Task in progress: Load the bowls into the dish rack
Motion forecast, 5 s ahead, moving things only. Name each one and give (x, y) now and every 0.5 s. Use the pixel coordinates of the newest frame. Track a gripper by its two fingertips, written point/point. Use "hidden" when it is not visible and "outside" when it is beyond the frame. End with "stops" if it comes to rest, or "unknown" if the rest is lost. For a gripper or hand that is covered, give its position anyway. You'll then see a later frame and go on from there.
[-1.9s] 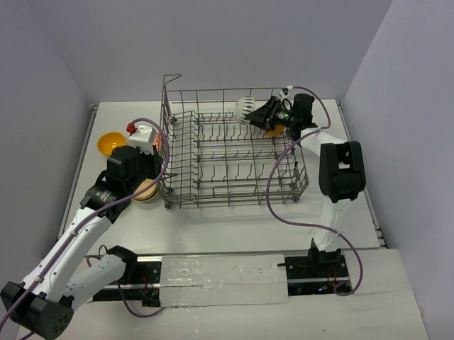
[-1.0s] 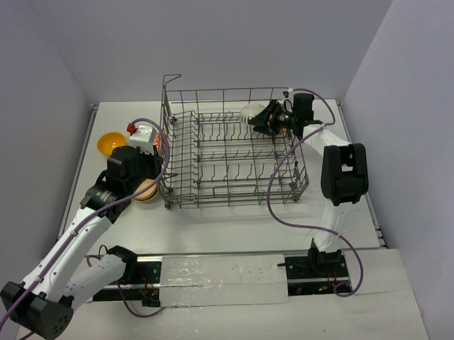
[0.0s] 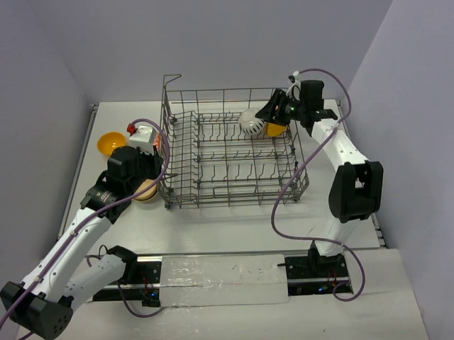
orange bowl: (111, 144) (111, 144) (111, 144) hidden (111, 144) (111, 144) (111, 144) (111, 143) (103, 133) (98, 79) (173, 113)
robot's left gripper: (160, 158)/(163, 159) (149, 154)/(167, 156) (122, 135)/(145, 134) (90, 136)/(115, 125) (85, 144)/(103, 130) (82, 141)/(96, 127) (97, 151)/(104, 143) (104, 153)/(104, 152) (95, 145)/(96, 145) (97, 85)/(98, 85) (167, 117)/(168, 117)
robot's right gripper: (255, 115)/(263, 118) (241, 116)/(252, 114) (228, 147)/(240, 141) (210, 199)/(219, 185) (212, 212)/(221, 198) (212, 218)/(220, 204) (210, 221)/(218, 206) (209, 222)/(217, 208) (209, 222)/(218, 208) (210, 209)/(220, 194) (208, 182)/(219, 160)

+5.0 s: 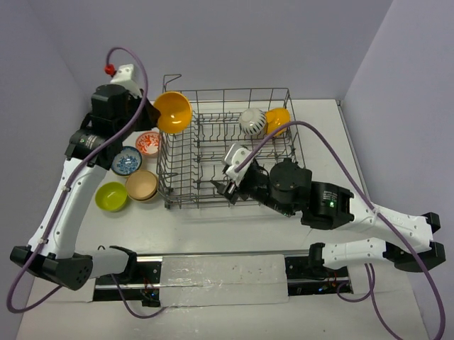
orange bowl: (172, 113) (189, 125) (206, 137) (222, 149) (223, 151) (224, 153) (228, 151) (233, 148) (237, 145) stops
robot's left gripper: (159, 112)/(160, 112) (199, 138)/(200, 139) (204, 142)/(205, 142) (208, 143)/(209, 144) (209, 143)/(210, 144) (211, 144)/(212, 144) (210, 141)/(214, 143) (206, 134)/(221, 140) (206, 126)/(225, 134) (208, 125)/(228, 134) (203, 127)/(224, 136)
robot's right gripper: (210, 180)/(222, 159) (196, 191)/(202, 170) (201, 180)/(209, 159) (210, 167)/(214, 158) (209, 168)/(210, 165) (211, 169)/(212, 166) (211, 168)/(212, 165) (214, 164)/(216, 161) (216, 160)/(218, 157) stops

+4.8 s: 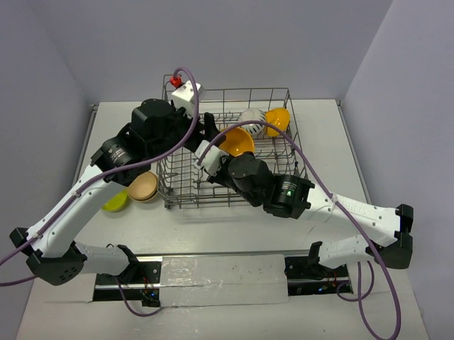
orange bowl: (236, 143) (238, 142) (250, 136) (255, 113) (242, 99) (228, 101) (214, 101) (203, 107) (202, 115) (203, 114) (205, 113)
robot's left gripper: (206, 127)/(226, 137) (195, 123)/(217, 132) (151, 118)/(177, 119) (151, 145)/(172, 145) (161, 148)/(162, 148) stops
robot's right gripper: (216, 159)/(218, 156) (216, 160)/(218, 158) (225, 156)/(227, 154) (241, 117)/(244, 115) (232, 88)/(233, 87) (227, 88)/(228, 89) (210, 91)/(211, 92) (194, 98)/(195, 99) (197, 105)/(198, 106) (202, 104)/(203, 104) (203, 103)/(204, 105)

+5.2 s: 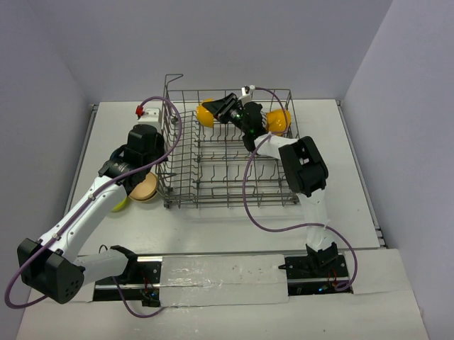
orange bowl: (206, 113) (208, 117) (211, 120) (214, 123) (215, 124) stops
robot's left gripper: (162, 148)/(162, 148) (162, 148)/(162, 148) (162, 148)/(162, 148) (162, 148)/(162, 148) (163, 148)/(163, 148) (163, 148)/(163, 148) (161, 151)/(167, 151) (154, 145)/(172, 146) (108, 112)/(134, 108) (71, 109)/(94, 97) (105, 158)/(120, 149)
robot's right gripper: (203, 103)/(205, 106) (208, 104)/(211, 108) (212, 112)/(217, 117) (212, 111)/(220, 119) (215, 100)/(230, 110) (220, 107)/(237, 114) (202, 117)/(225, 107) (213, 157)/(235, 143) (228, 180)/(248, 165) (224, 188)/(242, 171) (222, 192)/(240, 175)

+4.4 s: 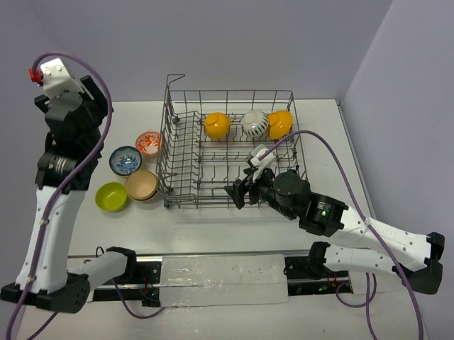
robot's left gripper: (70, 104)/(96, 92) (98, 144)/(113, 135) (108, 167)/(122, 158) (113, 172)/(121, 167) (115, 170)/(117, 169) (116, 169)/(118, 168) (116, 170)/(118, 169) (117, 171)/(119, 170) (117, 172)/(119, 171) (117, 174)/(120, 173) (117, 176)/(120, 174)

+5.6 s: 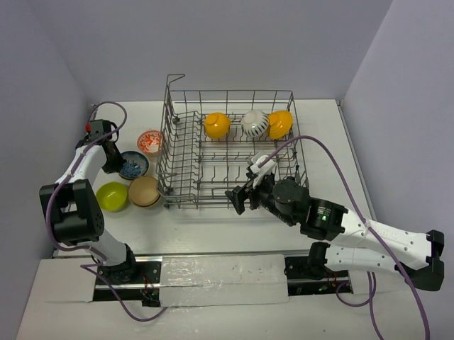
blue patterned bowl: (133, 165) (133, 165) (131, 155) (143, 143) (170, 130) (197, 117) (207, 118) (212, 123) (215, 126) stops
robot's left gripper: (119, 171)/(119, 170) (119, 171)/(119, 171) (117, 162)/(117, 162) (112, 146)/(113, 146) (131, 96)/(131, 96) (179, 103)/(180, 103) (188, 116)/(189, 116) (198, 120)/(198, 120) stops
robot's right gripper: (225, 192)/(245, 174) (225, 192)/(245, 174) (223, 194)/(243, 176) (221, 195)/(241, 177) (220, 199)/(239, 180) (225, 182)/(246, 163) (211, 153)/(233, 130) (200, 145)/(221, 120) (195, 149)/(213, 126) (205, 149)/(220, 131) (206, 147)/(211, 140)

